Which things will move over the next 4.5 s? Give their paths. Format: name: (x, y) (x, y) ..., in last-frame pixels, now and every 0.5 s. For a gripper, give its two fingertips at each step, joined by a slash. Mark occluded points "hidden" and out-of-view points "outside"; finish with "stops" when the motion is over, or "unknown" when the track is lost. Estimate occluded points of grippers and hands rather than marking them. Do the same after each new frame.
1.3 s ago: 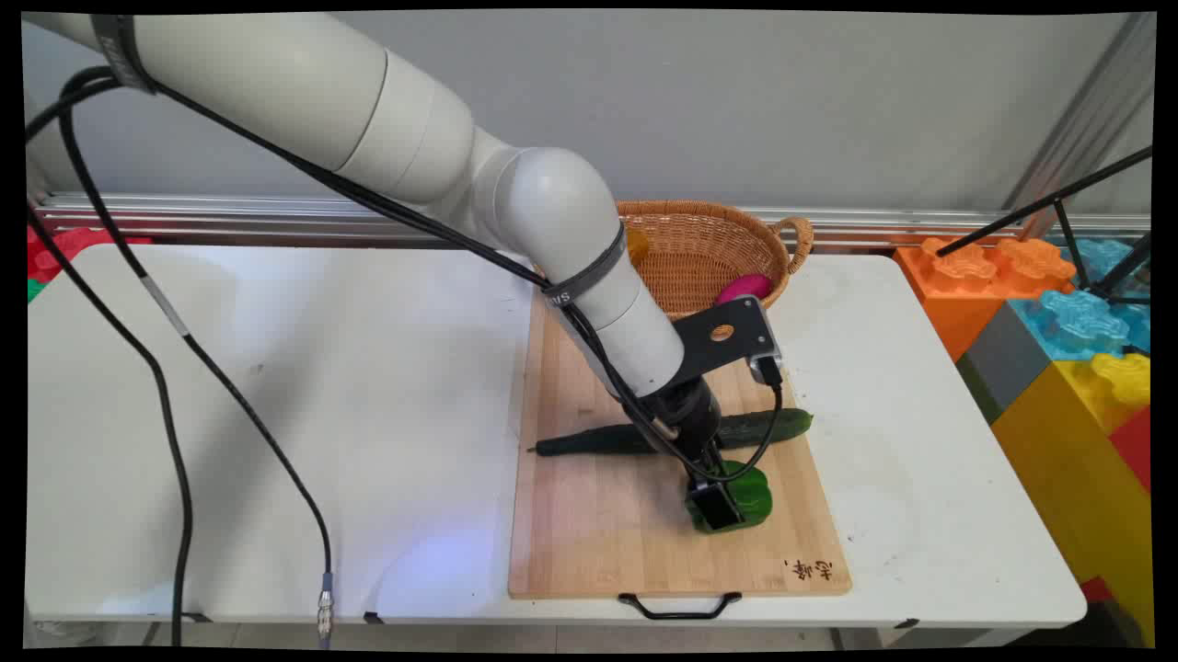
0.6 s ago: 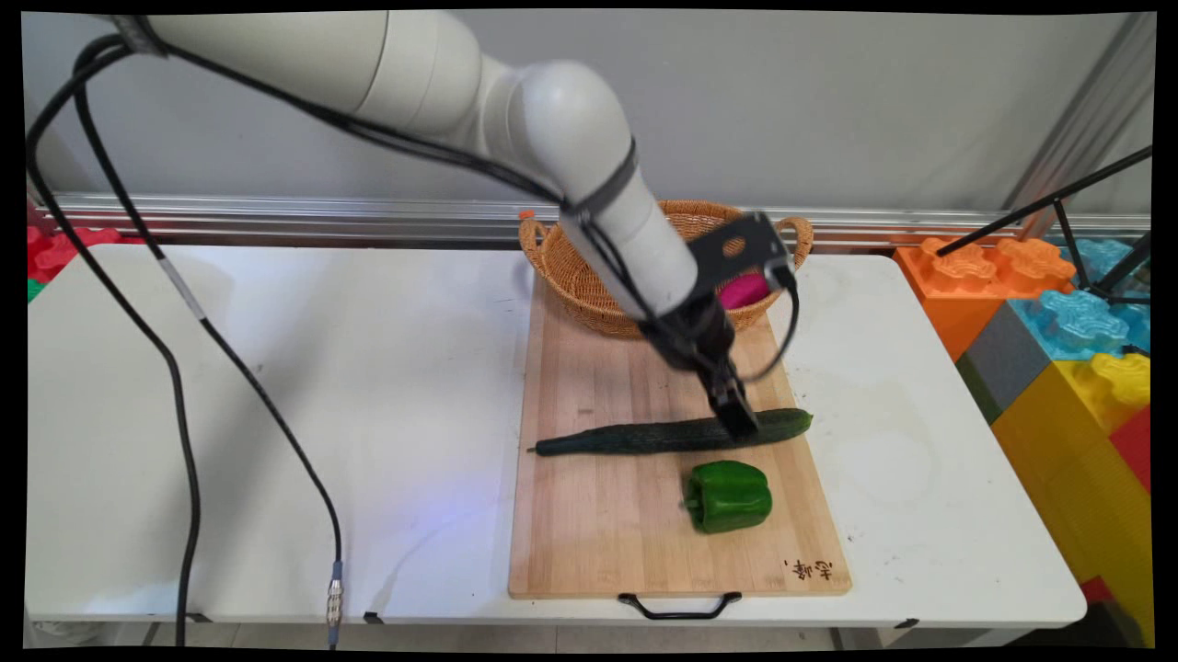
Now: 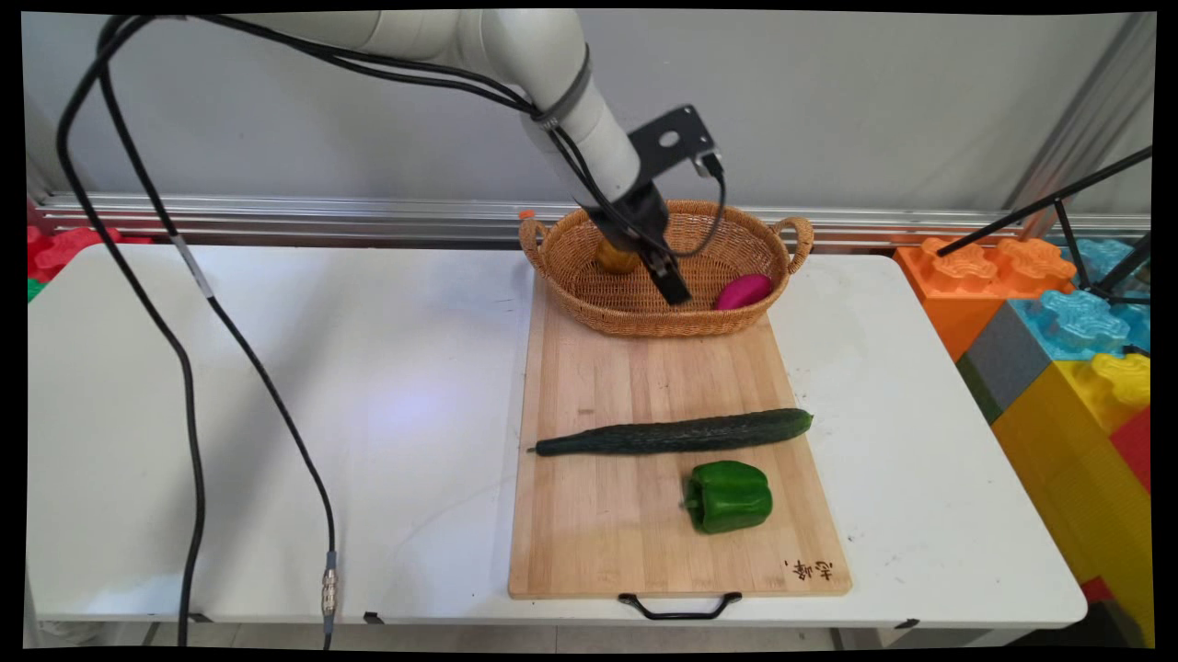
yellow bell pepper: (622, 248) (622, 248) (622, 248) (624, 246) (632, 238) (662, 227) (694, 250) (652, 300) (611, 350) (589, 377)
robot gripper: (679, 303)/(674, 267) (649, 277)/(645, 241) (635, 274)/(631, 237) (631, 271)/(628, 238) (635, 262)/(633, 232) (667, 251)/(662, 219) (695, 275)/(688, 237) (650, 324)/(646, 287) (606, 373)/(604, 337) (582, 399)/(582, 364)

